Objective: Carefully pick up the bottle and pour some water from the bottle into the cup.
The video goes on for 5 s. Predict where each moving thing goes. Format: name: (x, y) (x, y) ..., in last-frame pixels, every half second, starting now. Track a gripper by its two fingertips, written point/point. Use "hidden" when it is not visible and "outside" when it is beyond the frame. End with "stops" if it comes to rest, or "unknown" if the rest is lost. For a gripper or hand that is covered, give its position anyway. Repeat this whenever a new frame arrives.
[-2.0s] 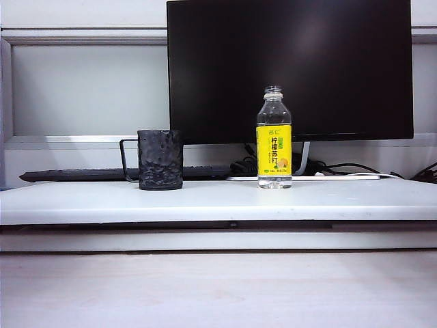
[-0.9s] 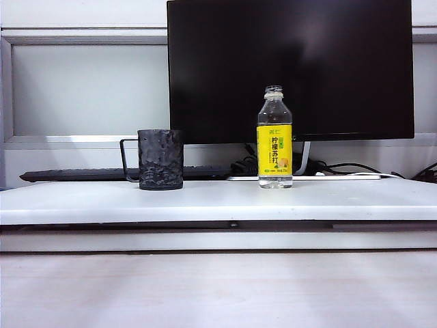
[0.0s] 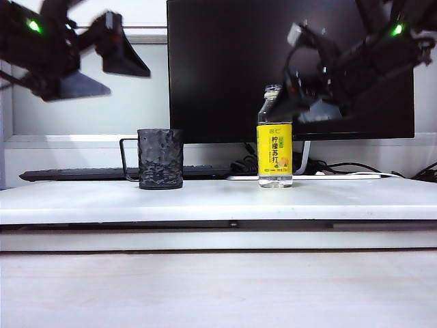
clear bottle with yellow label: (274, 141) (274, 141) (273, 141) (262, 141) (263, 141) (255, 111) (244, 79) (229, 72) (222, 92) (214, 110) (208, 127)
robot's left gripper: (111, 91)/(149, 73) (125, 95)/(163, 76) (130, 96)/(167, 76) (129, 102)/(167, 83) (128, 107)/(167, 88) (128, 106)/(167, 87) (125, 73)/(164, 54) (117, 88)/(158, 73) (113, 88)/(154, 79) (114, 99)/(156, 90) (115, 98)/(157, 90)
robot's right gripper: (265, 114)/(298, 119) (261, 132)/(294, 133) (259, 140)/(292, 139) (234, 139)/(269, 137) (254, 142)/(269, 140) (255, 95)/(270, 94) (238, 84)/(252, 79) (229, 82)/(241, 73) (223, 117)/(233, 106) (207, 115)/(215, 101) (199, 134)/(204, 118)

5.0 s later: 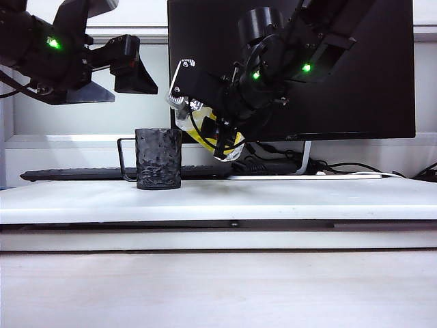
clear bottle with yellow label: (208, 127) (202, 125) (202, 126) (213, 125) (212, 122) (208, 120) (208, 115) stops
robot's left gripper: (115, 98)/(157, 90) (115, 99)/(157, 90) (115, 106)/(156, 98) (114, 107)/(156, 99) (114, 109)/(156, 102) (114, 113)/(155, 105) (113, 116)/(155, 109) stops
robot's right gripper: (199, 134)/(204, 118) (196, 133)/(199, 117) (200, 134)/(201, 116) (211, 133)/(211, 116) (208, 133)/(207, 116) (206, 133)/(204, 115) (206, 128)/(203, 110) stops

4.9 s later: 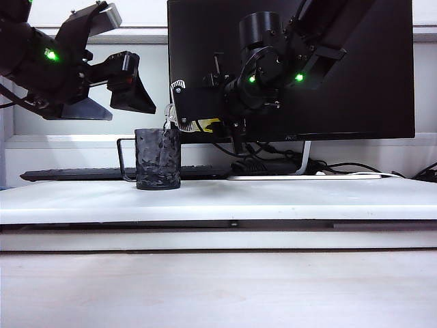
clear bottle with yellow label: (208, 115) (209, 113) (215, 108) (239, 81) (280, 54) (316, 92) (296, 133) (290, 139) stops
robot's left gripper: (113, 117)/(155, 110) (113, 120)/(154, 113) (113, 120)/(154, 112) (113, 92)/(154, 82) outside outside (50, 24)/(95, 5) (50, 24)/(95, 5) (50, 26)/(95, 7) (50, 26)/(95, 7) (48, 24)/(93, 5)
robot's right gripper: (206, 127)/(203, 110) (205, 126)/(203, 108) (206, 119)/(210, 102) (226, 88)/(241, 78) outside (304, 89)/(326, 85) (283, 139)/(303, 137) (282, 144)/(301, 142) (280, 145)/(300, 143) (270, 174)/(315, 168) (270, 140)/(316, 135)

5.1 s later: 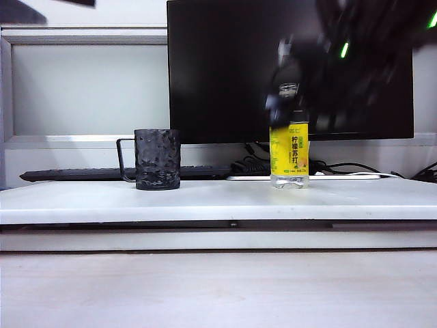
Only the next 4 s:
robot's left gripper: (44, 19)/(90, 0) outside outside outside outside outside outside outside outside
robot's right gripper: (272, 130)/(318, 125) (296, 10)/(347, 13) outside (419, 52)/outside outside outside outside outside outside

